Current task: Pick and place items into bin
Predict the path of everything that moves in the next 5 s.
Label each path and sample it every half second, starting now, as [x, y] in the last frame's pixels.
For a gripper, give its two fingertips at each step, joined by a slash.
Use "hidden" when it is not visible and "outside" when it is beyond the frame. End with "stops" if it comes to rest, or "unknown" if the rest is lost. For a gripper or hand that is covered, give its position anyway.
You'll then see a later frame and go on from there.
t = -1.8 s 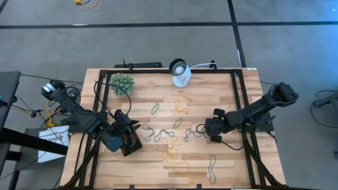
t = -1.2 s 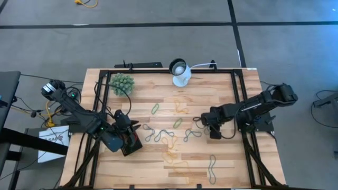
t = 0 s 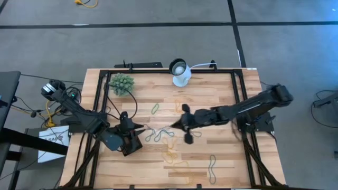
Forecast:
teal rubber band: [163, 129] [149, 133] [142, 136] [134, 138] [128, 142] [130, 145] stops
robot's left gripper: [145, 126]/[146, 129] [146, 125]/[148, 129] [139, 115]/[141, 120] [136, 109]/[138, 114] [135, 110]/[137, 115] [135, 110]/[137, 115] [136, 114]/[138, 119] [147, 121]/[150, 124] [151, 129]/[154, 132] [151, 131]/[153, 134] [150, 135]/[152, 138]
robot's right gripper: [171, 126]/[171, 126] [148, 131]/[148, 131] [140, 131]/[140, 131] [136, 133]/[136, 133] [129, 140]/[129, 140] [130, 141]/[130, 138] [147, 134]/[146, 130] [189, 108]/[189, 103] [206, 111]/[207, 107] stops

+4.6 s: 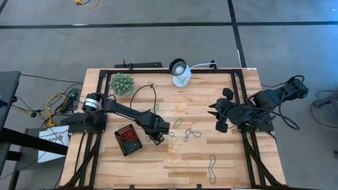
teal rubber band: [149, 132] [149, 134] [149, 135] hidden hidden hidden hidden hidden [130, 144] stops
robot's left gripper: [151, 132]/[153, 135] [150, 136]/[151, 137] [145, 129]/[145, 129] [127, 139]/[127, 139] [128, 142]/[128, 142] [130, 137]/[131, 139] [137, 137]/[138, 141] [145, 109]/[146, 112] [169, 128]/[169, 131] [167, 132]/[167, 135] [166, 131]/[166, 132]
robot's right gripper: [208, 112]/[209, 107] [208, 112]/[209, 107] [209, 112]/[210, 107] [205, 114]/[207, 110] [202, 118]/[203, 114] [202, 119]/[203, 115] [206, 119]/[206, 115] [216, 113]/[217, 109] [207, 128]/[207, 124] stops

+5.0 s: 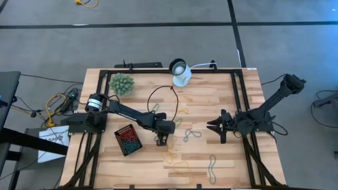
teal rubber band: [163, 135] hidden hidden hidden hidden hidden hidden hidden hidden hidden [131, 145]
teal rubber band: [192, 135] [192, 135] [192, 135] [192, 135] [192, 135] [192, 135] [191, 135] [191, 135] [183, 134] [170, 134] [157, 134]
robot's left gripper: [166, 131]/[166, 132] [152, 124]/[152, 124] [138, 134]/[138, 134] [132, 144]/[132, 144] [126, 141]/[126, 141] [126, 139]/[127, 142] [131, 138]/[132, 141] [136, 136]/[137, 140] [148, 128]/[150, 131] [159, 125]/[160, 129] [160, 127]/[161, 130]
robot's right gripper: [206, 127]/[207, 123] [206, 124]/[207, 121] [207, 124]/[207, 121] [206, 122]/[207, 119] [205, 122]/[206, 119] [202, 129]/[203, 126] [192, 131]/[193, 128] [190, 133]/[191, 130] [182, 133]/[182, 133] [163, 132]/[163, 132] [159, 130]/[159, 130]

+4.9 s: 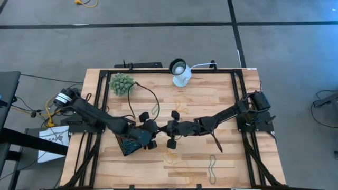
teal rubber band: [159, 134] [151, 136] [144, 138] [135, 141] hidden hidden hidden hidden hidden hidden hidden
teal rubber band: [212, 169] [212, 169] [212, 169] [212, 169] [212, 169] [212, 169] [212, 169] [212, 169] [204, 165] [181, 153] [159, 135]
robot's left gripper: [160, 127]/[161, 131] [160, 129]/[160, 129] [144, 136]/[144, 136] [130, 141]/[130, 141] [129, 139]/[130, 140] [128, 141]/[129, 144] [138, 135]/[140, 138] [141, 130]/[142, 134] [141, 130]/[143, 133] [150, 129]/[152, 132] [152, 126]/[154, 129]
robot's right gripper: [159, 130]/[159, 130] [160, 130]/[160, 130] [170, 138]/[170, 134] [177, 144]/[177, 141] [177, 144]/[177, 140] [181, 144]/[181, 140] [210, 159]/[211, 155] [213, 156]/[215, 153] [212, 156]/[212, 156] [174, 141]/[174, 141] [159, 130]/[159, 130]

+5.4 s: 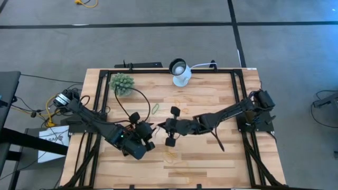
teal rubber band: [158, 130] [156, 129] [155, 129] hidden hidden hidden hidden hidden hidden [129, 142] [129, 142]
robot's left gripper: [154, 124]/[156, 127] [155, 120]/[157, 123] [156, 123]/[156, 123] [146, 130]/[146, 130] [126, 143]/[126, 143] [129, 138]/[129, 138] [130, 137]/[131, 139] [129, 137]/[132, 141] [140, 134]/[142, 138] [132, 104]/[135, 109] [146, 114]/[148, 118]
robot's right gripper: [158, 125]/[158, 125] [156, 123]/[156, 123] [156, 124]/[156, 124] [163, 133]/[164, 129] [175, 143]/[175, 139] [175, 144]/[176, 140] [175, 142]/[175, 138] [174, 135]/[174, 131] [189, 130]/[190, 126] [203, 95]/[205, 91] [187, 112]/[187, 108]

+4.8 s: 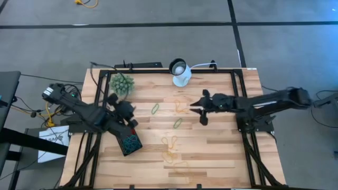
yellow rubber band: [181, 108] [181, 108] [180, 108] [175, 117] [171, 127] [168, 132] [167, 131] [166, 131] [161, 131] [151, 134] [138, 141]
robot's left gripper: [132, 102]/[135, 106] [156, 117]/[158, 120] [157, 122]/[159, 126] [164, 120]/[166, 124] [166, 123]/[168, 127] [167, 123]/[168, 129] [167, 120]/[168, 127] [165, 122]/[166, 125] [164, 124]/[164, 124] [147, 128]/[147, 128] [129, 143]/[129, 143]
robot's right gripper: [189, 109]/[190, 105] [178, 112]/[178, 109] [175, 111]/[176, 109] [169, 117]/[169, 117] [167, 126]/[167, 126] [168, 126]/[168, 126] [167, 126]/[167, 126] [166, 124]/[166, 124] [166, 125]/[167, 122] [177, 134]/[177, 131] [177, 134]/[177, 132]

